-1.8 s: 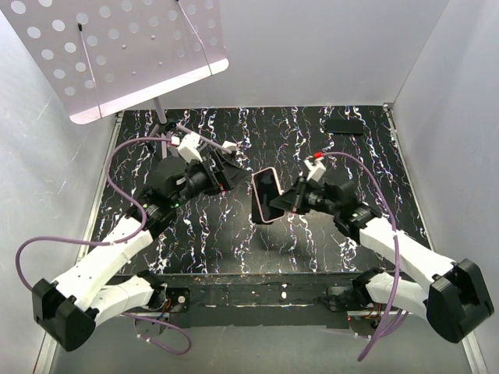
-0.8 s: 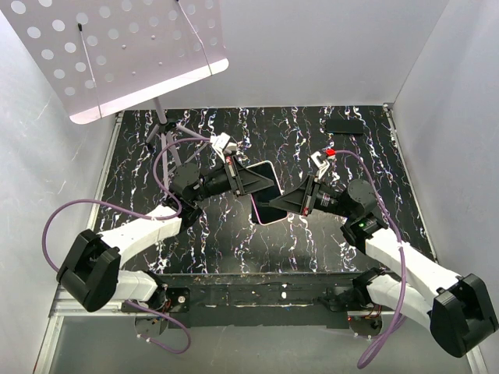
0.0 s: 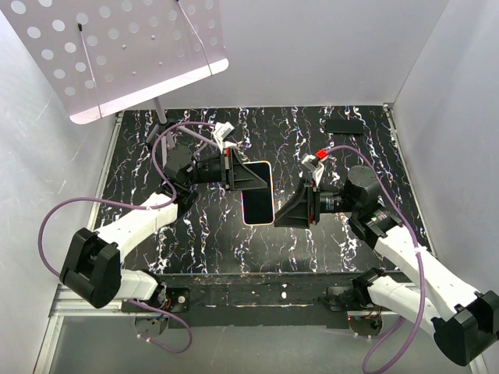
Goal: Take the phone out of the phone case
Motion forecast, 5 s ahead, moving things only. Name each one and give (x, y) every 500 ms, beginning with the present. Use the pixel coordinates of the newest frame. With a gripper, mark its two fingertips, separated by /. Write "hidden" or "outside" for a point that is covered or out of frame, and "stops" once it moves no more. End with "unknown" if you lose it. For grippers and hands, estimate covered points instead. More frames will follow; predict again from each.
dark blue smartphone: (257, 193) (256, 193) (255, 193) (252, 192) (251, 192) (252, 186) (254, 172) (255, 163) stops
pink phone case: (257, 193) (256, 193) (255, 193) (252, 192) (251, 192) (252, 186) (254, 172) (255, 163) stops
robot's left gripper: (268, 183)/(267, 183) (268, 181)/(267, 181) (265, 183)/(266, 183) (262, 180)/(262, 181) (267, 182)/(267, 182) (265, 185)/(264, 185) (265, 163)/(264, 162) (262, 144)/(261, 143) stops
robot's right gripper: (274, 222)/(273, 217) (267, 225)/(267, 225) (266, 226)/(267, 218) (265, 223)/(264, 217) (264, 223)/(264, 223) (256, 222)/(256, 222) (265, 204)/(271, 199) (251, 207)/(262, 196) (250, 190)/(256, 186) (250, 188)/(251, 188) (250, 186)/(250, 185)

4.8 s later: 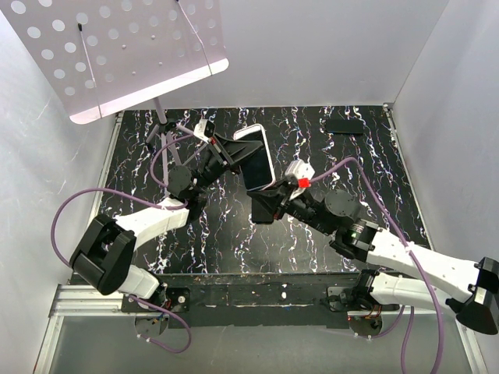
dark blue smartphone: (255, 157) (257, 165) (260, 174) (260, 176) (259, 175) (258, 174) (258, 178) (254, 174) (249, 171) stops
pink phone case: (255, 157) (257, 165) (260, 174) (260, 176) (259, 175) (258, 174) (258, 178) (254, 174) (249, 171) stops
robot's left gripper: (265, 145)/(263, 143) (268, 152)/(267, 151) (273, 161)/(273, 161) (274, 165)/(274, 165) (276, 168)/(275, 169) (274, 166)/(272, 166) (275, 171)/(274, 170) (269, 161)/(269, 161) (262, 157)/(263, 157) stops
robot's right gripper: (249, 188)/(250, 187) (256, 198)/(264, 188) (270, 219)/(276, 208) (265, 211)/(267, 205) (264, 208)/(264, 208) (260, 205)/(260, 204) (260, 203)/(260, 201) (261, 214)/(274, 203) (264, 211)/(269, 206) (262, 197)/(264, 196) (259, 198)/(261, 198)

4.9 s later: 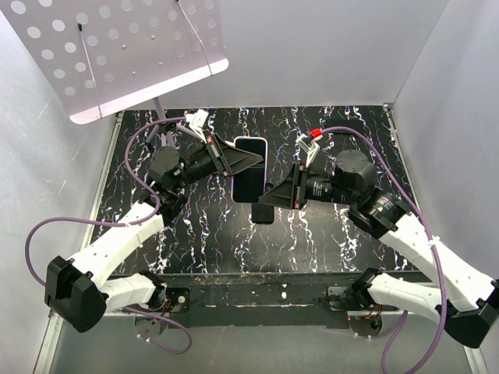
dark blue smartphone: (249, 170) (249, 171) (248, 171) (247, 169) (271, 158) (282, 153) (280, 159) (271, 187) (290, 205) (337, 180) (341, 167)
pink phone case: (249, 170) (249, 171) (248, 171) (247, 169) (271, 158) (282, 153) (280, 153) (264, 148) (238, 149) (252, 172) (251, 174)
robot's left gripper: (262, 156)/(262, 156) (262, 156)/(262, 156) (260, 158)/(260, 157) (258, 157)/(258, 156) (257, 172)/(257, 172) (263, 180)/(263, 181) (269, 173)/(269, 174) (252, 160)/(254, 160) (230, 160)/(232, 160) (244, 185)/(246, 185) (243, 188)/(244, 188)
robot's right gripper: (259, 198)/(261, 198) (261, 198)/(263, 197) (255, 195)/(257, 195) (249, 187)/(249, 187) (276, 175)/(276, 175) (281, 172)/(281, 172) (281, 176)/(281, 176) (267, 215)/(267, 215) (289, 224)/(289, 224) (327, 191)/(327, 191) (341, 163)/(341, 163)

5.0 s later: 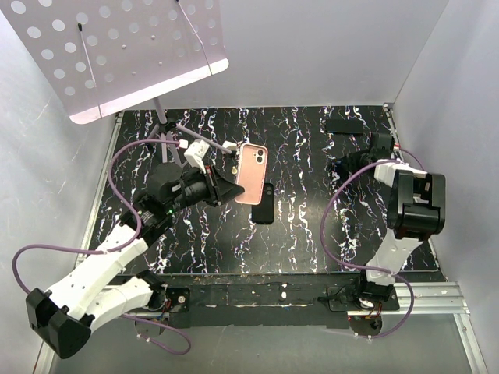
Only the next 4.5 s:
dark blue smartphone: (341, 166) (342, 147) (343, 143) stops
pink phone case: (251, 174) (250, 175) (251, 176) (259, 177) (268, 182) (278, 192) (288, 202) (287, 206) (285, 205) (282, 203)
robot's left gripper: (242, 188)/(244, 188) (239, 190)/(241, 191) (239, 191)/(240, 192) (250, 190)/(251, 190) (260, 195)/(261, 194) (267, 201)/(268, 200) (236, 197)/(254, 195) stops
robot's right gripper: (341, 161)/(341, 161) (337, 141)/(337, 141) (332, 130)/(332, 148) (303, 172)/(311, 185) (280, 210)/(281, 212) (277, 203)/(277, 203) (293, 204)/(293, 204) (293, 216)/(293, 216) (291, 215)/(291, 215) (287, 211)/(291, 212)

